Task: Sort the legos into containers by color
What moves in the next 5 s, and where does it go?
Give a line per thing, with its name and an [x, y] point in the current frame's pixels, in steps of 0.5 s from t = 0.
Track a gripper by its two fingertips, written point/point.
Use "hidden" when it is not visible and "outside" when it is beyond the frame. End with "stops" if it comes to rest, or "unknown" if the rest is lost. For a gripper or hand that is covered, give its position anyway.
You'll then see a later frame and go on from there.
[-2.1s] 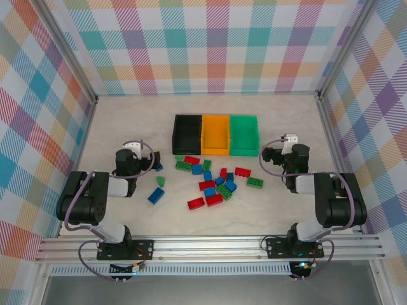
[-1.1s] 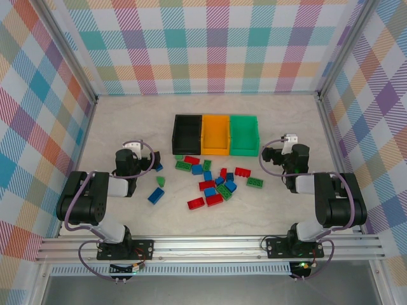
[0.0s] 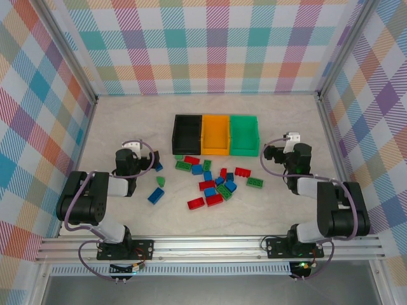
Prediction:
small green brick: [161, 181] [161, 181] [161, 181] [161, 181] [161, 181] [161, 181] [163, 181] [167, 163] [174, 150] [183, 142] [191, 135]
robot's left gripper: [134, 152]/[154, 151] [124, 142]/[146, 139] [136, 156]/[154, 148] [150, 186]/[167, 181] [154, 182]/[168, 179] [156, 184]/[166, 182] [159, 180]/[167, 179] [162, 170]/[168, 169] [178, 127]/[186, 126] [178, 149]/[190, 148] [167, 169]/[179, 169]
robot's right gripper: [269, 144]/[289, 143] [274, 139]/[295, 142] [253, 151]/[271, 155] [251, 154]/[269, 158] [253, 155]/[271, 159] [253, 155]/[272, 160] [254, 155]/[273, 160] [254, 155]/[273, 160] [254, 155]/[272, 160] [252, 156]/[270, 161] [246, 155]/[265, 158]

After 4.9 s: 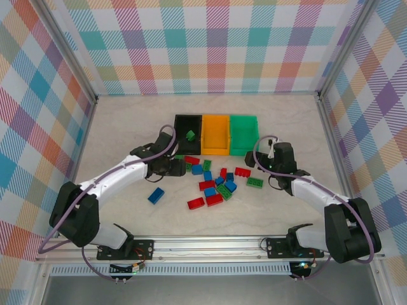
long red brick: [242, 172] [242, 172] [242, 172] [242, 174] [243, 174] [241, 171] [236, 162] [231, 153] [221, 144] [217, 128] [217, 128]
robot's left gripper: [169, 169]/[181, 169] [158, 164]/[170, 162] [157, 166]/[169, 164] [157, 169]/[169, 168] [159, 165]/[170, 164] stops
robot's right gripper: [248, 156]/[267, 160] [240, 168]/[258, 169] [231, 167]/[248, 165] [233, 175]/[246, 172] [234, 174]/[247, 171] [238, 176]/[247, 174] [241, 176]/[246, 175] [231, 157]/[235, 156] [217, 144]/[224, 144] [217, 164]/[229, 162] [221, 195]/[231, 192]

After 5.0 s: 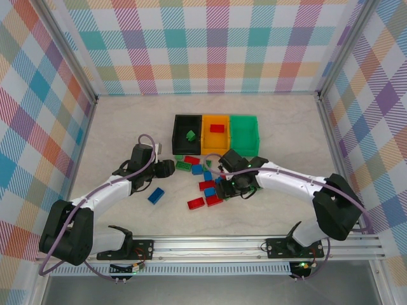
robot's left gripper: [160, 166]/[172, 165] [160, 166]/[172, 165] [160, 165]/[172, 164] [160, 165]/[172, 164] [161, 166]/[173, 165] [161, 166]/[173, 165] [161, 166]/[173, 165] [152, 164]/[165, 162] [148, 171]/[161, 167] [151, 169]/[159, 167] [160, 158]/[165, 157]
robot's right gripper: [221, 194]/[231, 192] [224, 197]/[235, 194] [223, 192]/[234, 190] [226, 184]/[237, 182] [223, 179]/[234, 178] [226, 181]/[232, 180] [238, 140]/[245, 140] [236, 144]/[249, 144] [237, 158]/[250, 156] stops

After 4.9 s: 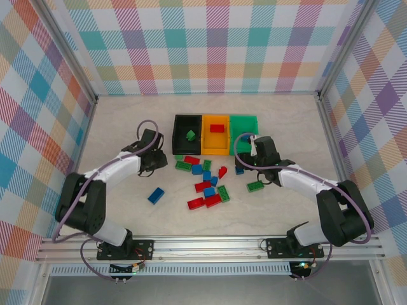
long green brick: [256, 186] [256, 186] [256, 186] [256, 186] [256, 186] [256, 186] [256, 186] [254, 177] [226, 147] [195, 135] hidden
robot's left gripper: [157, 163]/[162, 161] [202, 134]/[209, 134] [235, 133]/[246, 133] [228, 156]/[241, 160] [243, 173]/[253, 183] [248, 180]/[256, 191] [249, 185]/[255, 192] [248, 184]/[252, 190] [223, 148]/[230, 151] [190, 133]/[199, 134] [180, 134]/[196, 133]
robot's right gripper: [238, 158]/[251, 157] [249, 155]/[262, 156] [256, 153]/[269, 156] [261, 153]/[274, 157] [263, 155]/[275, 160] [267, 153]/[278, 160] [266, 153]/[277, 160] [265, 153]/[276, 160] [264, 154]/[275, 161] stops

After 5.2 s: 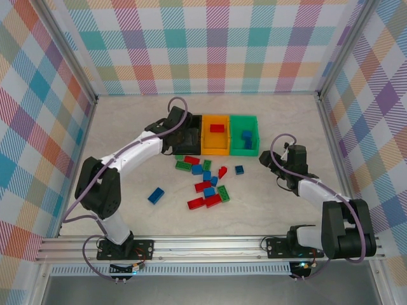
small red brick: [223, 172] [223, 172] hidden [223, 172] hidden hidden hidden hidden [219, 136] stops
robot's left gripper: [176, 137]/[192, 137] [166, 148]/[182, 146] [154, 156]/[169, 154] [154, 159]/[169, 158] [158, 162]/[172, 161] [159, 162]/[173, 161] stops
robot's right gripper: [262, 156]/[272, 163] [240, 159]/[252, 160] [221, 169]/[234, 169] [217, 169]/[231, 169] [218, 170]/[223, 170] [213, 148]/[218, 148] [210, 135]/[221, 134] [205, 165]/[216, 163] [201, 166]/[213, 164] [201, 163]/[212, 162] [209, 165]/[220, 164]

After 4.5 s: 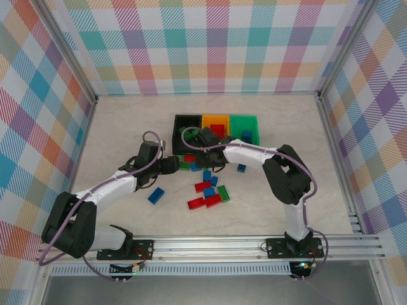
narrow green brick: [205, 165] [206, 165] [208, 166] [211, 168] [214, 171] [217, 172] [219, 172] [221, 173] [222, 173] [211, 159] [200, 146]
robot's right gripper: [201, 163]/[212, 162] [209, 165]/[220, 164] [205, 159]/[217, 158] [205, 163]/[216, 162] [208, 167]/[220, 166] [210, 170]/[222, 168] [215, 170]/[227, 169] [214, 171]/[227, 169] [216, 173]/[229, 170] [219, 171]/[225, 170] [197, 141]/[203, 140]

